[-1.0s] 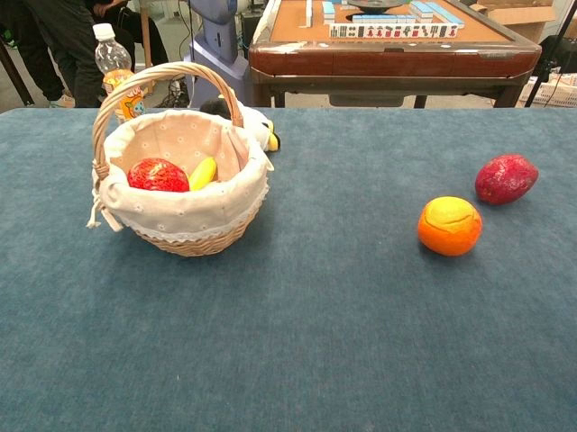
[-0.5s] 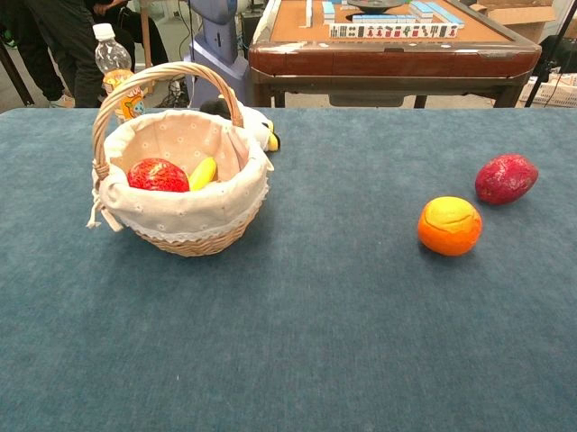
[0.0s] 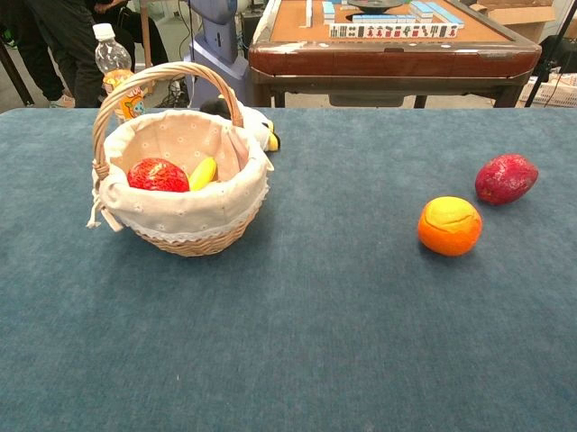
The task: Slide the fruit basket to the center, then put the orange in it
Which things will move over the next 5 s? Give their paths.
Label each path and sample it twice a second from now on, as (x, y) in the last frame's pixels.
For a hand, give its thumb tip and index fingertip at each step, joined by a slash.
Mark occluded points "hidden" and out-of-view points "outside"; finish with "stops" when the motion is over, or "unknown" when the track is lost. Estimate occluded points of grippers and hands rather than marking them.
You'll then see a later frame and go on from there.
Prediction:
wicker fruit basket with cloth lining: (182, 173) (182, 173) (182, 173) (182, 173) (176, 168) (188, 148) (241, 150) (302, 174) (332, 197) (340, 204) (339, 204)
left robot hand: outside (52, 123)/(71, 42) (137, 129)/(152, 64) (180, 137)/(184, 97) (189, 121)/(173, 93) (206, 87)/(181, 61) (259, 84)/(231, 57) (318, 113)/(294, 82) (331, 140)/(321, 85) (301, 139)/(303, 42) (185, 123)/(193, 31)

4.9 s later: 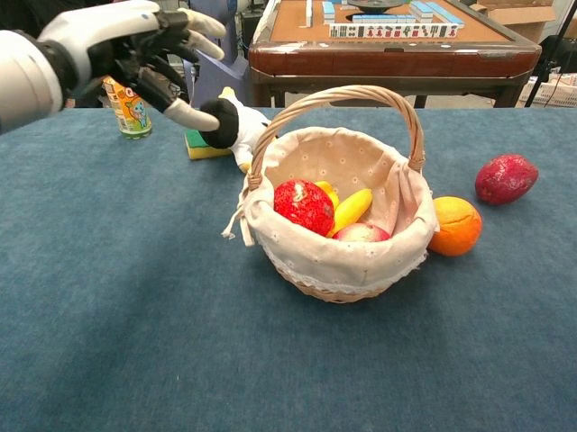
orange: (450, 226) (450, 226) (450, 226) (450, 226) (450, 226) (456, 210) (490, 160) (445, 169) (415, 178) (365, 199) (371, 198)
left robot hand: (216, 125)/(224, 32) (61, 117)/(72, 25) outside outside outside outside outside outside outside outside outside
right robot hand: outside outside outside (572, 243)/(507, 174) (494, 250)/(438, 191) (477, 231)/(434, 183) (518, 188)/(461, 127) (476, 200)/(414, 133) (449, 210)/(382, 141) (455, 206)/(385, 136) (507, 168)/(442, 121)

